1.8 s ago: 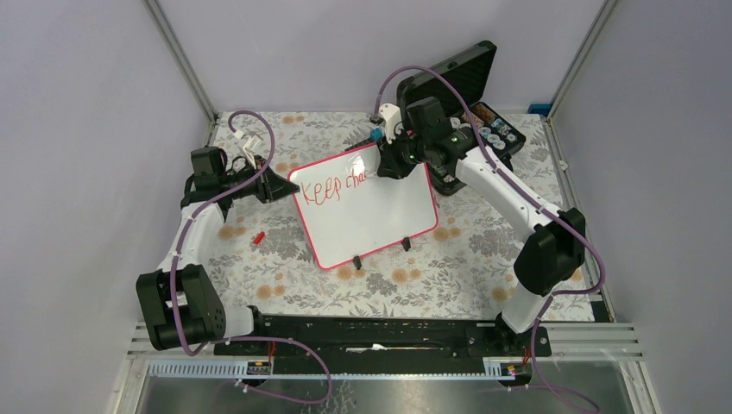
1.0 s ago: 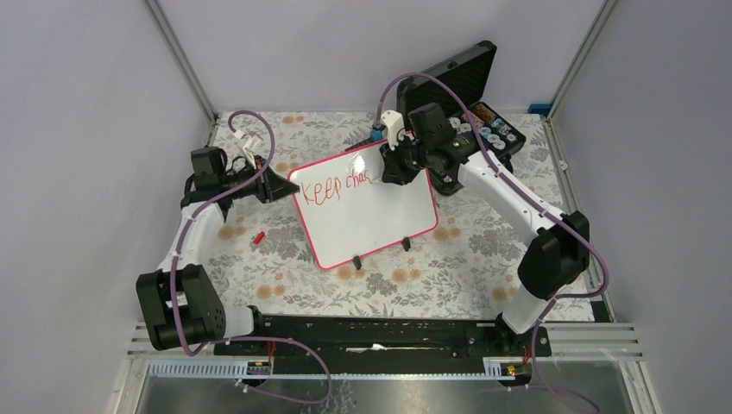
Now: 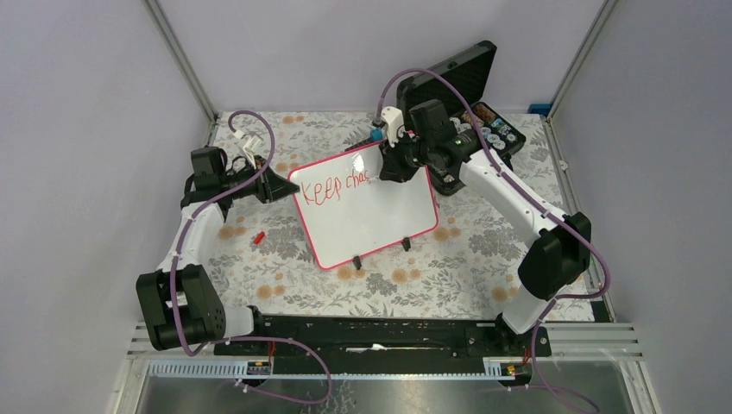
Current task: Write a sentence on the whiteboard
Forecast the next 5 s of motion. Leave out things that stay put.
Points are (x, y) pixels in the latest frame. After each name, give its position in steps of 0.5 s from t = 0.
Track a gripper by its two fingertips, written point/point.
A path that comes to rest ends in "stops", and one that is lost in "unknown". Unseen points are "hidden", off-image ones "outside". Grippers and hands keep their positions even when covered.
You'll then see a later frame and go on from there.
robot's right gripper: (381, 176)/(383, 174) (383, 175)/(385, 173) (385, 170)/(387, 168) (384, 169)/(386, 167) (387, 167)/(389, 165) (388, 167)/(390, 165) (388, 173)/(390, 172) (390, 175)/(391, 173) (390, 168)/(392, 166) (389, 165)/(391, 163) (388, 161)/(389, 159)

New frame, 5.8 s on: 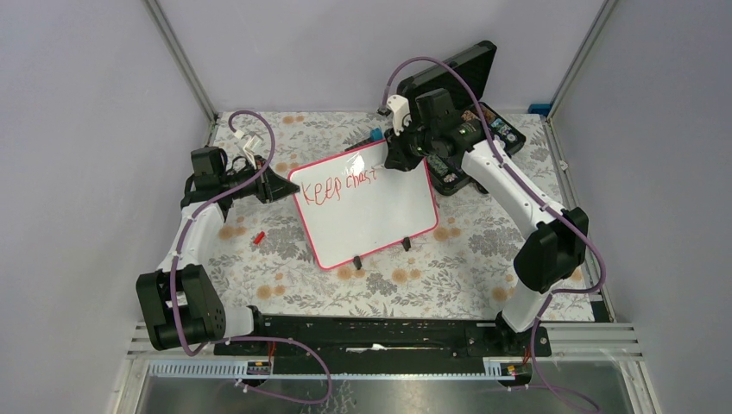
robot's right gripper: (386, 165)/(388, 163) (386, 165)/(388, 163) (392, 161)/(393, 159) (392, 162)/(394, 160) (392, 165)/(394, 163) (393, 175)/(394, 174) (393, 168)/(395, 166) (394, 166)/(396, 164) (395, 169)/(397, 167) (396, 171)/(398, 169) (401, 167)/(403, 165)

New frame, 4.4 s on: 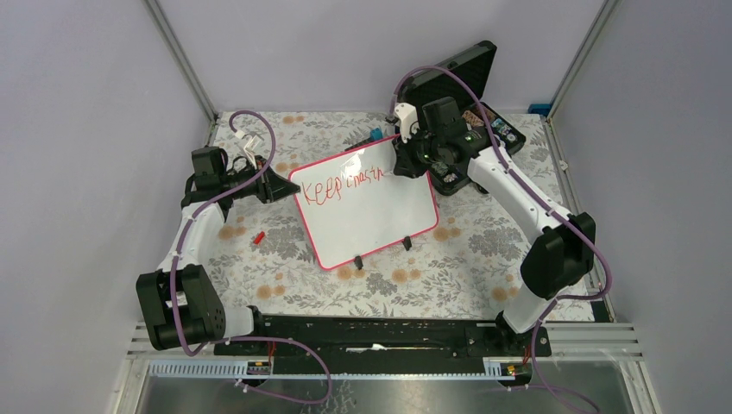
white marker with red ink: (395, 170) (396, 166) (398, 162) (397, 161) (397, 166) (398, 168) (399, 164) (399, 161) (397, 170) (394, 179) (387, 193)
robot's right gripper: (396, 171)/(397, 169) (401, 167)/(403, 165) (400, 161)/(402, 159) (399, 162)/(400, 160) (397, 167)/(399, 165) (399, 169)/(401, 167) (401, 164)/(402, 162) (400, 161)/(402, 159) (402, 171)/(404, 169) (397, 182)/(398, 180) (385, 183)/(386, 181)

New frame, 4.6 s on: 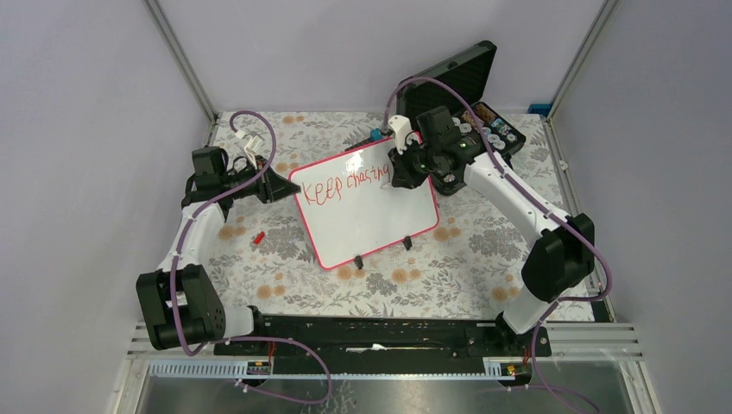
white marker with red ink: (393, 182) (385, 198) (374, 212) (359, 218) (349, 222) (350, 221) (347, 222) (344, 223) stops
robot's left gripper: (299, 187)/(300, 187) (299, 187)/(303, 191) (293, 198)/(298, 202) (295, 202)/(300, 207) (302, 203)/(306, 207) (302, 199)/(304, 200) stops
robot's right gripper: (393, 184)/(395, 182) (383, 187)/(385, 185) (377, 212)/(378, 210) (359, 215)/(360, 213) (350, 222)/(351, 220) (350, 221)/(351, 218) (348, 221)/(350, 219) (345, 225)/(346, 222) (344, 222)/(345, 220) (343, 224)/(344, 221) (339, 227)/(341, 224)

